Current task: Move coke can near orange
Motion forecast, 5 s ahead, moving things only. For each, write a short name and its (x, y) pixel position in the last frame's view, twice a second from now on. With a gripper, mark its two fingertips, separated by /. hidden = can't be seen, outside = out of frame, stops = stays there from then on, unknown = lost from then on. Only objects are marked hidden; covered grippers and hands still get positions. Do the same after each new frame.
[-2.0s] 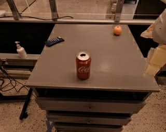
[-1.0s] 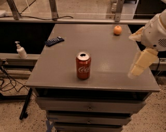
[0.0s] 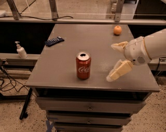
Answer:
red Coca-Cola can: (84, 65) (84, 65) (84, 65) (84, 65) (83, 65) (89, 61) (103, 51) (117, 45) (130, 38) (138, 28) (146, 17)
robot gripper: (109, 79)/(112, 46) (102, 77)/(106, 47) (94, 77)/(97, 48) (85, 76)/(88, 50) (79, 70)/(82, 55) (85, 66)/(88, 52) (99, 55)/(103, 43) (112, 48)/(116, 37) (125, 42)/(129, 31) (132, 31)/(136, 21) (139, 21)/(143, 12)

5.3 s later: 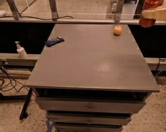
red Coca-Cola can: (151, 10) (140, 9) (137, 11) (138, 14) (139, 18) (135, 20) (133, 23) (131, 25) (130, 26) (130, 28) (130, 29)
robot gripper: (144, 14)/(148, 5) (133, 12)/(138, 4) (130, 13)/(135, 6) (131, 16)/(136, 10) (132, 19)/(137, 13) (129, 21)/(134, 16) (127, 23)/(132, 18) (125, 25)/(131, 20) (125, 26)/(130, 21) (125, 27)/(130, 23) (125, 28)/(130, 24)

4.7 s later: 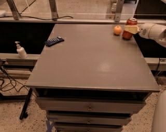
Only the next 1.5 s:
robot gripper: (125, 28)/(130, 24) (125, 28)/(131, 25) (124, 30)/(130, 24) (122, 31)/(129, 23)

